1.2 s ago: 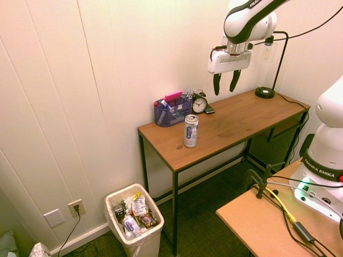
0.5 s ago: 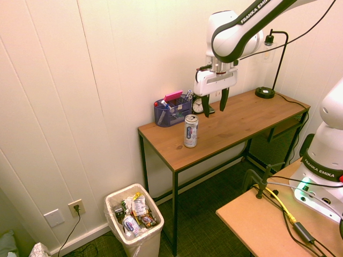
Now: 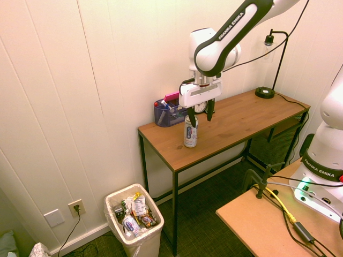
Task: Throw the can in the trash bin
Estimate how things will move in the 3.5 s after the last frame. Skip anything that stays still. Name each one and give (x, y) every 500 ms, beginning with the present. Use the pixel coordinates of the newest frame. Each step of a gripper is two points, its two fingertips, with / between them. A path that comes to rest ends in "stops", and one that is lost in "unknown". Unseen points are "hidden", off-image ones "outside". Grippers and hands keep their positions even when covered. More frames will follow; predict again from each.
white drink can: (191, 131) (191, 131) (190, 131) (188, 132) (169, 139) (150, 147) (133, 160) (136, 214)
robot gripper: (195, 127)/(209, 121) (185, 130)/(200, 124) (185, 129)/(198, 123) (184, 130)/(194, 124) (164, 139)/(175, 132) (144, 148)/(155, 140) (126, 162)/(139, 154) (121, 159)/(138, 150)

